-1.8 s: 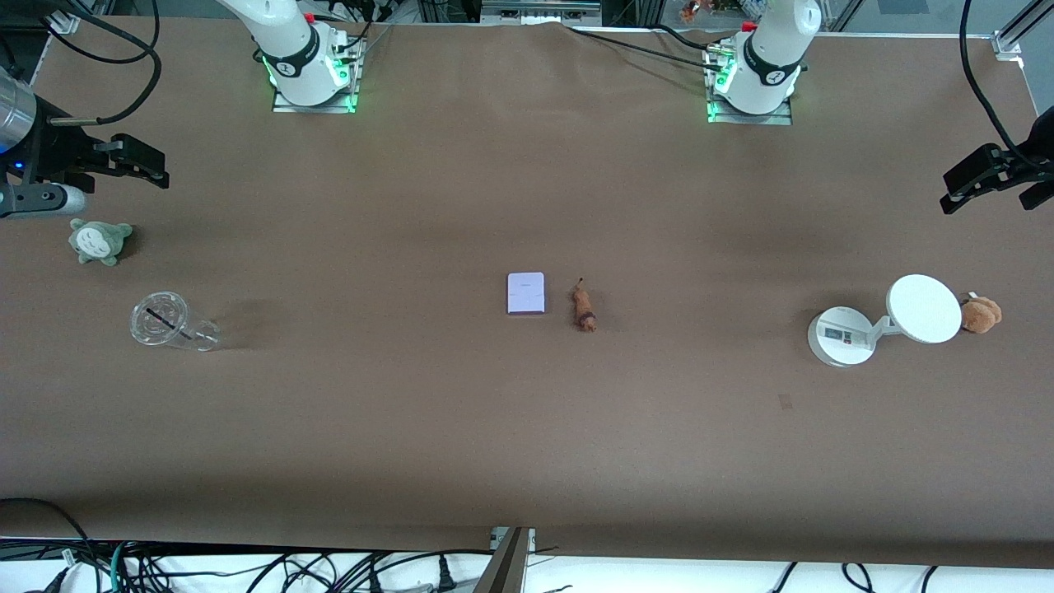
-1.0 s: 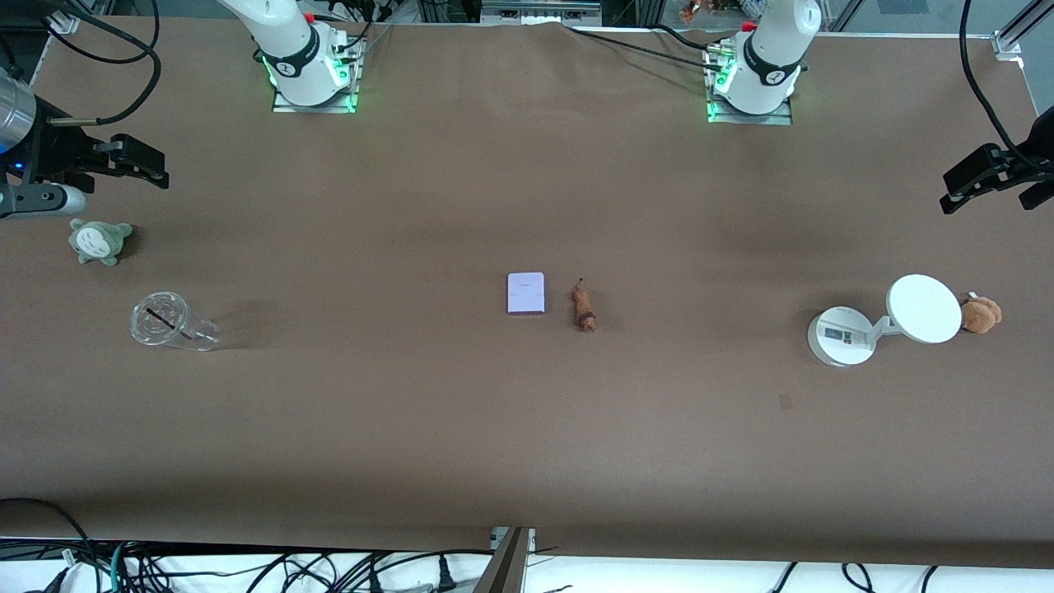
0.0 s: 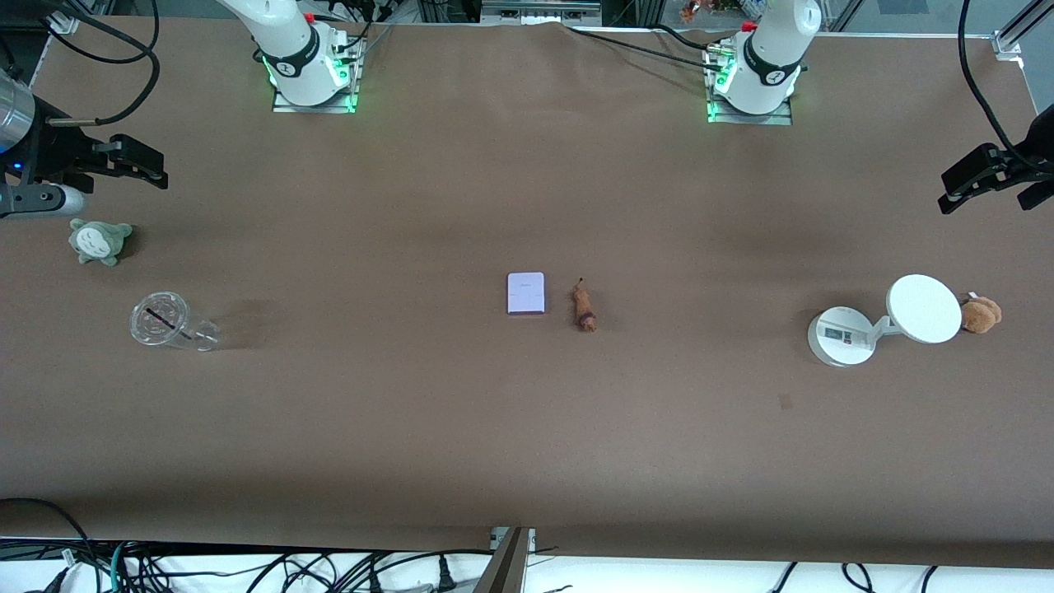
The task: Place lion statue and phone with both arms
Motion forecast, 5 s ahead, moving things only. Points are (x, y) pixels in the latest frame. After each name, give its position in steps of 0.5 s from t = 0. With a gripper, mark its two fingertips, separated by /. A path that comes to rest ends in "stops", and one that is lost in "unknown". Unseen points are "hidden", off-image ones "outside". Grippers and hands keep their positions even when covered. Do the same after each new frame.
robot's left gripper: (944, 207)/(1018, 203) (944, 207)/(1018, 203) (944, 207)/(1018, 203) (942, 207)/(1016, 203) (940, 207)/(1014, 203) (938, 209)/(1014, 206) (940, 210)/(1018, 208) (905, 220)/(974, 219) (868, 222)/(930, 222) (758, 264)/(809, 257) (662, 303)/(708, 289)

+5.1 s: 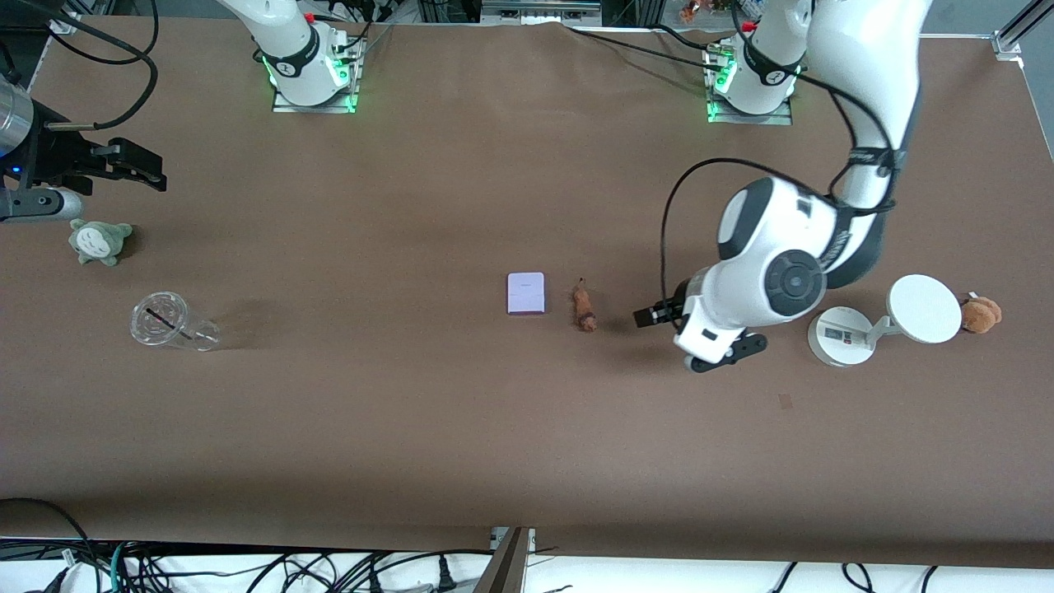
brown lion statue: (583, 306) (583, 306) hidden hidden hidden hidden (715, 327) (788, 330) (783, 339) (781, 349) (780, 350)
robot's left gripper: (644, 314)/(689, 300) (588, 325)/(629, 307) (563, 323)/(603, 307) (560, 324)/(599, 309) (572, 322)/(589, 316) (609, 336)/(624, 331) (701, 338)/(717, 336) (773, 337)/(790, 337) (765, 346)/(781, 346) (767, 363)/(784, 364) (764, 364)/(789, 365)
robot's right gripper: (92, 188)/(160, 185) (92, 188)/(160, 185) (92, 188)/(160, 185) (94, 189)/(162, 185) (131, 219)/(193, 215) (226, 267)/(284, 260) (351, 277)/(403, 275) (436, 279)/(483, 279) (478, 289)/(523, 290) (500, 291)/(542, 293) (506, 292)/(548, 293)

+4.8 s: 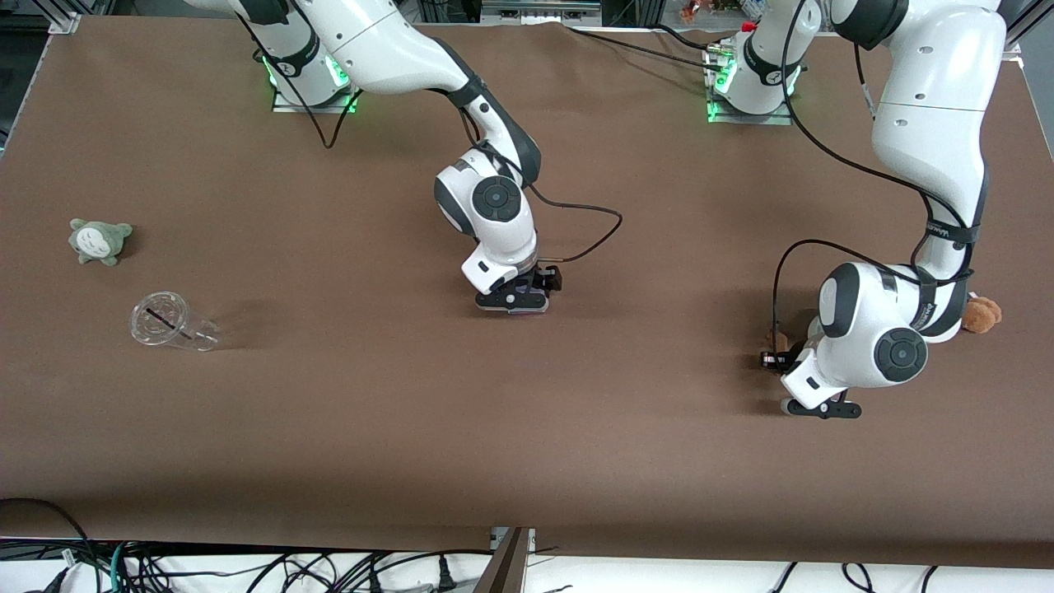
lavender folded phone: (525, 293) (525, 293) (525, 293) (525, 293) (525, 293) (477, 311) (392, 341) (311, 338) (264, 333) stops
robot's left gripper: (766, 364)/(784, 365) (760, 365)/(803, 368) (778, 339)/(829, 345) (848, 251)/(914, 257) (883, 176)/(957, 182) (895, 176)/(969, 180) (907, 199)/(974, 200) (919, 188)/(991, 188) (923, 192)/(996, 191) stops
robot's right gripper: (504, 292)/(546, 294) (506, 293)/(548, 293) (505, 298)/(548, 298) (505, 301)/(547, 300) (507, 302)/(544, 301) (488, 317)/(525, 316) (369, 353)/(408, 354) (265, 350)/(303, 350) (245, 338)/(282, 338) (237, 341)/(273, 342) (232, 346)/(275, 346)

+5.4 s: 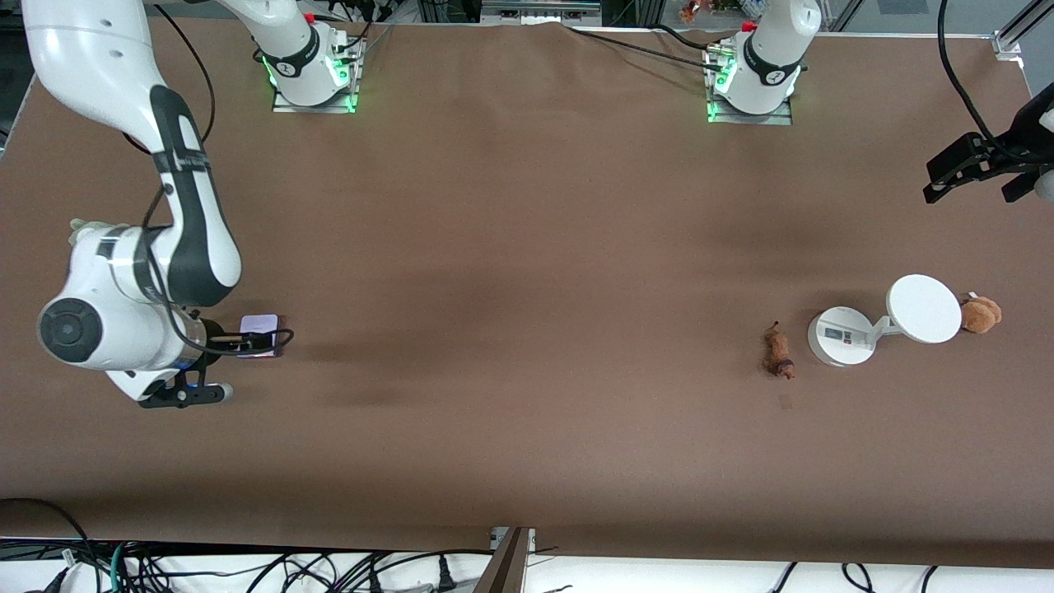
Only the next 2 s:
robot's right gripper: (216, 349)/(265, 345) (153, 304)/(213, 299) (121, 224)/(187, 216) (84, 164)/(156, 157) (91, 171)/(161, 164)

